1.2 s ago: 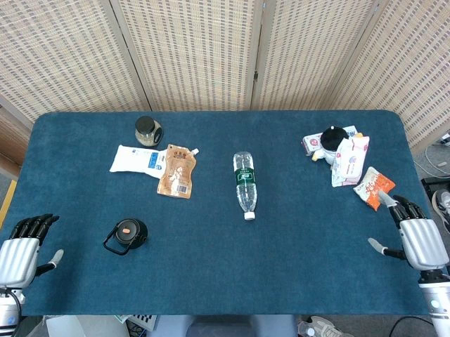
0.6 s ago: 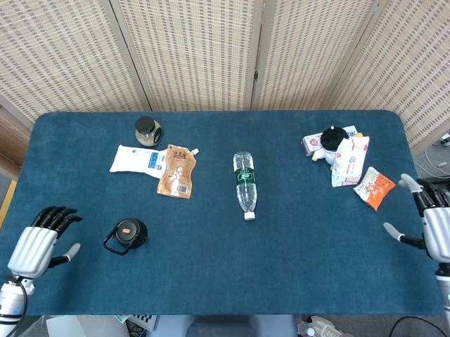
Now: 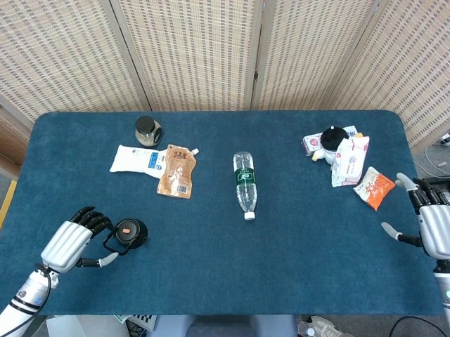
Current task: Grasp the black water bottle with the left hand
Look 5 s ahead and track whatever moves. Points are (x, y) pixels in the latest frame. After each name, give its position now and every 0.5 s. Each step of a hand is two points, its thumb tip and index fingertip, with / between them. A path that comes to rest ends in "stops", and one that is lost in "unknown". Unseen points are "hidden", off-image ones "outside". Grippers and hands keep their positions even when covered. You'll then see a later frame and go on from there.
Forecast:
left robot hand: (117, 254)/(112, 227) (134, 262)/(129, 232) (134, 260)/(127, 234) (132, 260)/(124, 238) (132, 261)/(122, 242) (134, 265)/(124, 245) (138, 269)/(128, 249) (143, 268)/(131, 250) (147, 257)/(132, 244) (140, 239)/(124, 234) (131, 226)/(116, 228)
right robot hand: (382, 223)/(398, 174) (384, 221)/(401, 171) (384, 222)/(401, 172) (384, 223)/(401, 174) (384, 225)/(401, 175) (384, 227)/(402, 177) (385, 228)/(403, 179) (387, 227)/(406, 178) (390, 226)/(410, 177) stops

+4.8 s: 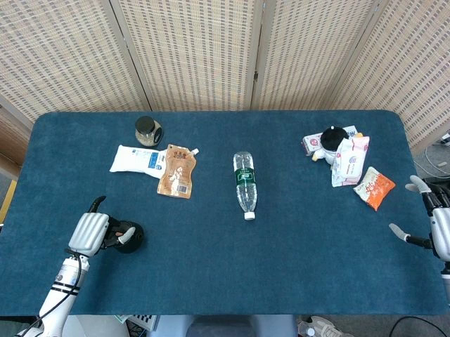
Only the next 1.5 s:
black water bottle with handle: (126, 237) (122, 234) (111, 229) (114, 231)
left robot hand: (134, 228)/(118, 229) (127, 223)/(113, 226) (121, 223)/(108, 224) (121, 223)/(109, 225)

